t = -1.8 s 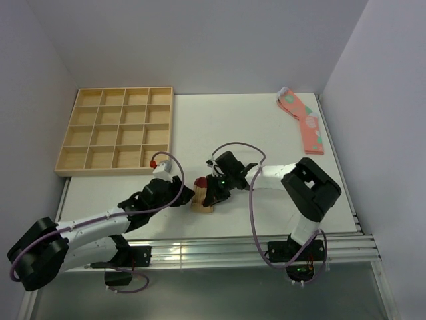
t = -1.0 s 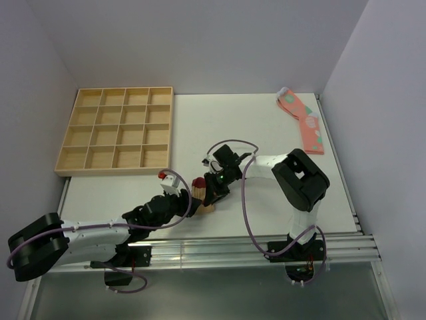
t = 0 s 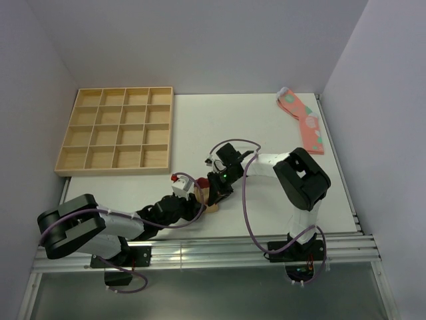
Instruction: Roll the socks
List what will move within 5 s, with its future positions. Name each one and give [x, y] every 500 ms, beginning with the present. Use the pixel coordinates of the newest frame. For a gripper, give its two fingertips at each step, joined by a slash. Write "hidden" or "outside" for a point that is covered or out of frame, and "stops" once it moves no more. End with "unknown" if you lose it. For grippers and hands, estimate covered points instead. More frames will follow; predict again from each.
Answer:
tan sock pair with red toe and purple stripes: [207, 196] [208, 196] [208, 196] [206, 197] [204, 197] [201, 199] [198, 200] [197, 200] [194, 201] stops
robot's left gripper: [200, 204]/[206, 206] [206, 204]/[206, 204] [206, 203]/[206, 203] [206, 203]/[207, 203] [202, 205]/[203, 205] [197, 209]/[197, 209] [195, 210]/[196, 210] [194, 210]/[194, 209] [189, 208]/[190, 207] [187, 207]/[187, 207] [186, 206]/[187, 206]
robot's right gripper: [210, 204]/[211, 204] [212, 204]/[212, 204] [212, 203]/[215, 203] [217, 193]/[223, 192] [206, 201]/[211, 196] [202, 207]/[207, 202] [198, 212]/[204, 206] [193, 213]/[200, 206] [191, 215]/[198, 208] [188, 216]/[195, 208] [189, 213]/[194, 209]

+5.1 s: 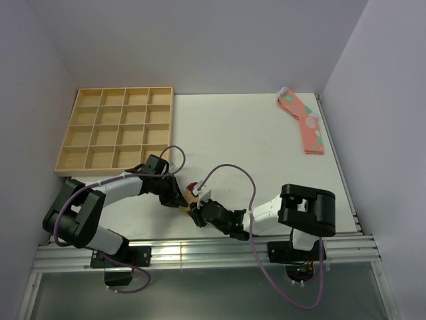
tan sock pair with red toe and purple stripes: [192, 201] [194, 201] [194, 201] [194, 203] [194, 204] [194, 205] [195, 205] [197, 206] stops
robot's left gripper: [186, 206]/[187, 205] [186, 207]/[187, 206] [186, 207]/[187, 206] [181, 205]/[186, 203] [179, 198]/[184, 196] [187, 201]/[192, 202] [190, 205]/[195, 206] [193, 206]/[198, 207] [194, 208]/[199, 209] [196, 209]/[199, 209] [200, 208]/[200, 208]
robot's right gripper: [189, 212]/[193, 209] [193, 212]/[195, 210] [195, 210]/[197, 209] [195, 212]/[196, 211] [196, 213]/[197, 213] [197, 213]/[198, 213] [198, 213]/[199, 213] [200, 213]/[201, 213] stops

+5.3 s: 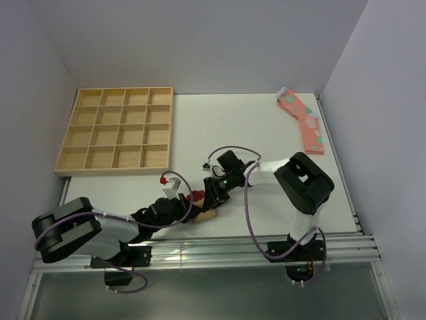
robot's right gripper: [203, 210]/[206, 210] [204, 200]/[208, 199] [203, 190]/[208, 188] [197, 205]/[201, 202] [198, 209]/[203, 205] [200, 211]/[205, 207] [200, 208]/[207, 202] [201, 207]/[207, 201] [199, 212]/[205, 206] stops

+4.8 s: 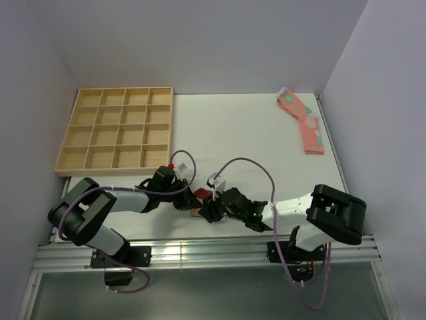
tan sock pair with red toe and purple stripes: [202, 203] [202, 203] [201, 203] [201, 203] [201, 203] [201, 203] [200, 203] [199, 203] [197, 202] [194, 203] [193, 203]
robot's left gripper: [201, 206]/[201, 206] [200, 205]/[200, 205] [199, 205]/[199, 205] [199, 205]/[199, 205] [199, 205]/[199, 205] [199, 205]/[199, 205] [199, 205]/[199, 205] [199, 204]/[199, 204] [195, 203]/[195, 203] [185, 202]/[185, 201] [174, 201]/[178, 199]
robot's right gripper: [198, 212]/[205, 206] [197, 213]/[203, 207] [197, 214]/[205, 207] [204, 215]/[213, 207] [205, 210]/[213, 202] [202, 213]/[210, 205] [200, 214]/[208, 206] [199, 212]/[205, 207] [199, 209]/[203, 206] [195, 209]/[199, 207] [194, 209]/[197, 208]

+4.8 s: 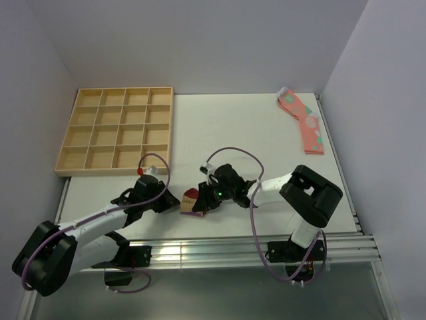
tan sock pair with red toe and purple stripes: [192, 203] [194, 203] [196, 203] [198, 204] [200, 204] [202, 204] [207, 203] [211, 201] [213, 199] [213, 200] [210, 203]
robot's left gripper: [176, 203]/[179, 201] [176, 194]/[181, 193] [184, 199]/[189, 198] [188, 199]/[193, 200] [190, 203]/[195, 204] [194, 203]/[198, 203] [201, 200]/[201, 200] [205, 197]/[205, 197] [207, 197]/[207, 197] [207, 198]/[207, 198] [204, 202]/[204, 202]
robot's right gripper: [194, 210]/[197, 208] [196, 209]/[199, 208] [198, 209]/[201, 209] [200, 209]/[203, 209] [202, 209]/[205, 209] [204, 209]/[207, 209] [207, 209]/[210, 209] [210, 204]/[215, 204] [215, 198]/[221, 197] [215, 198]/[221, 195] [206, 204]/[213, 199]

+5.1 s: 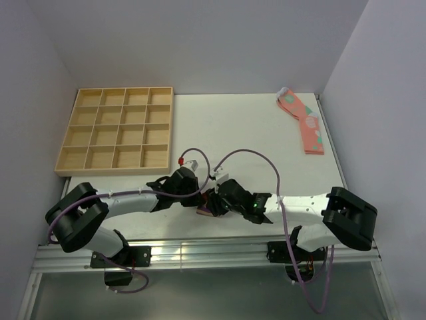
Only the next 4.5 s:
tan sock pair with red toe and purple stripes: [209, 203] [208, 205] [207, 205] [206, 205] hidden hidden [206, 205] [202, 205] [197, 205] [196, 205]
robot's left gripper: [204, 202]/[204, 202] [203, 203]/[203, 203] [204, 202]/[204, 202] [204, 201]/[204, 201] [204, 201]/[204, 201] [205, 200]/[205, 200] [204, 200]/[204, 200] [193, 200]/[198, 199] [182, 200]/[190, 199] [180, 199]/[190, 197]
robot's right gripper: [207, 205]/[214, 201] [205, 207]/[213, 201] [205, 211]/[213, 204] [202, 212]/[210, 205] [201, 212]/[211, 203] [202, 210]/[210, 204] [202, 207]/[209, 203] [198, 206]/[203, 204] [194, 206]/[197, 204] [192, 206]/[195, 204]

